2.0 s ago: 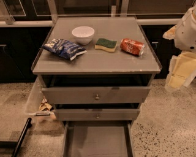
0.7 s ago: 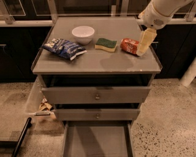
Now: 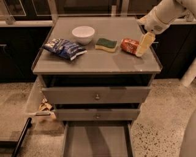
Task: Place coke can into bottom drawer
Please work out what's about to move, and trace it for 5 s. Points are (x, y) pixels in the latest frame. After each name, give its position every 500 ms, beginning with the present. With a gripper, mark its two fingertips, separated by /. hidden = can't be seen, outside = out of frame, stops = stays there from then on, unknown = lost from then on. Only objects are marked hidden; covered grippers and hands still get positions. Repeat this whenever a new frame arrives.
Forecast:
red coke can: (133, 47) (133, 47) (133, 47) (133, 47) (133, 47) (131, 48) (130, 48) (130, 48) (130, 48) (132, 50) (135, 54)
robot gripper with yellow fingers: (138, 55)/(137, 21) (136, 58)/(142, 25) (133, 59)/(142, 29) (131, 60)/(141, 32) (129, 61)/(139, 35) (129, 58)/(136, 38) (128, 55)/(134, 41) (129, 54)/(134, 41) (129, 53)/(134, 41) (131, 56)/(136, 43) (134, 62)/(139, 46)

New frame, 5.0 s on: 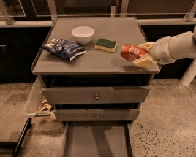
red coke can: (135, 54) (138, 66) (138, 84) (137, 96) (135, 100) (131, 106) (127, 114) (126, 116) (122, 123) (119, 128) (117, 132)
robot gripper with yellow fingers: (134, 62)/(139, 46) (136, 75)/(140, 57) (136, 92)/(140, 75) (136, 104)/(138, 88) (134, 107)/(137, 92) (130, 114)/(134, 100) (126, 122)/(130, 108) (125, 124)/(129, 110) (122, 130)/(124, 116) (119, 135)/(121, 122) (117, 138)/(118, 125)

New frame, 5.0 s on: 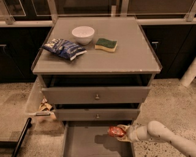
red coke can: (117, 132) (116, 132) (115, 133) (113, 134) (112, 135) (112, 136) (109, 138) (107, 139) (106, 139) (106, 141) (107, 141)
robot gripper with yellow fingers: (117, 138)/(118, 125) (116, 138)/(117, 126) (115, 139)/(116, 127) (113, 140)/(115, 129) (113, 141)/(114, 130) (112, 141)/(113, 131) (110, 143)/(111, 132) (108, 144)/(109, 133) (107, 144)/(108, 133) (108, 149)/(108, 133) (111, 155)/(110, 128)

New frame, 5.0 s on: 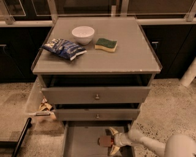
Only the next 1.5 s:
robot gripper with yellow fingers: (111, 155)/(110, 128) (111, 155)/(110, 128) (113, 156)/(112, 127) (116, 156)/(114, 127)

